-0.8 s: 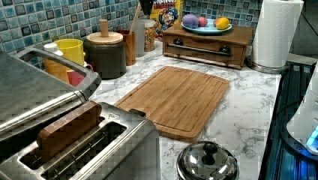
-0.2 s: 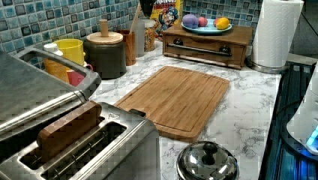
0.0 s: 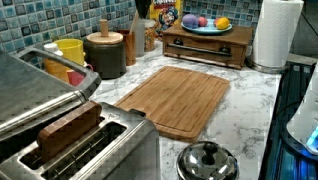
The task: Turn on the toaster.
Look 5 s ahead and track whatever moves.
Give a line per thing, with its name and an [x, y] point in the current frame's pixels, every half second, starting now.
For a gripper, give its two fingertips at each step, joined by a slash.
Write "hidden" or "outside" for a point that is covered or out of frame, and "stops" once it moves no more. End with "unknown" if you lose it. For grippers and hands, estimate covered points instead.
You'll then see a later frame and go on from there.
brown toy bread slice: [71, 136] [71, 136] [71, 136] [71, 136] [71, 136] [71, 136] [71, 136] [71, 140] [73, 152] [72, 152] [72, 154]
black robot gripper: [143, 19]/[145, 18] [140, 34]/[143, 33] [138, 47]/[140, 46] [138, 60]/[141, 59] [151, 81]/[154, 79] [153, 96]/[156, 93] [143, 99]/[146, 97] [138, 114]/[141, 112] [138, 131]/[141, 128] [135, 132]/[138, 129] [134, 134]/[137, 131]

